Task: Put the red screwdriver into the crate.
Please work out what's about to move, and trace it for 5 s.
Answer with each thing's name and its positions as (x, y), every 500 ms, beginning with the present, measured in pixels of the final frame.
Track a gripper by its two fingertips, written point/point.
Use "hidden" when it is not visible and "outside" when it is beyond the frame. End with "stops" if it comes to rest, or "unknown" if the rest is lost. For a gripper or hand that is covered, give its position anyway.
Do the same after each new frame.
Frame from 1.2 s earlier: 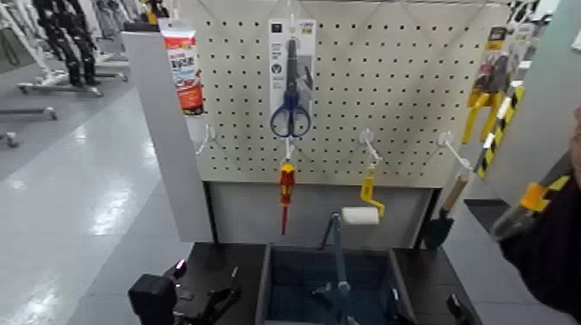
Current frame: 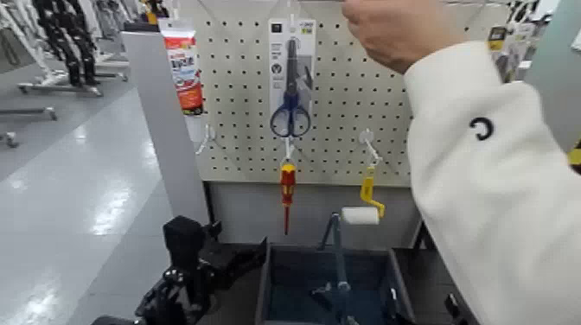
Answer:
red screwdriver: (287, 195) (287, 195) (287, 195) (287, 195) (287, 195) (287, 195) (287, 195) (287, 195) (286, 196) (287, 198) (291, 207)
packaged yellow pliers: (494, 82) (522, 75) (517, 100) (465, 172) (412, 245) (380, 289) stops
robot's left gripper: (221, 227)/(265, 242) (244, 203)/(285, 223) (253, 187)/(290, 209) (259, 180)/(292, 203) (268, 176)/(297, 201) (273, 176)/(299, 198) (290, 183)/(302, 191) (294, 181)/(298, 184) (294, 184)/(298, 187) (292, 186)/(296, 189) (300, 192)/(304, 194)

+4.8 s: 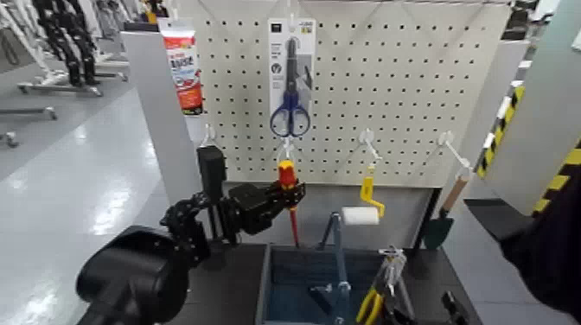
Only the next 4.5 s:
red screwdriver: (290, 199) (292, 220) (299, 245) (300, 273) (300, 295) hidden hidden hidden hidden hidden
packaged yellow pliers: (380, 289) (380, 289) (380, 289) (380, 289) (380, 288) (375, 284) (371, 281) stops
robot's left gripper: (297, 185)/(302, 188) (300, 206)/(304, 209) (306, 231)/(310, 233) (314, 249)/(318, 251) (303, 253)/(321, 257) (269, 236)/(303, 243) (235, 214)/(277, 227) (206, 226)/(253, 240) (175, 252)/(229, 261) (173, 264)/(229, 273)

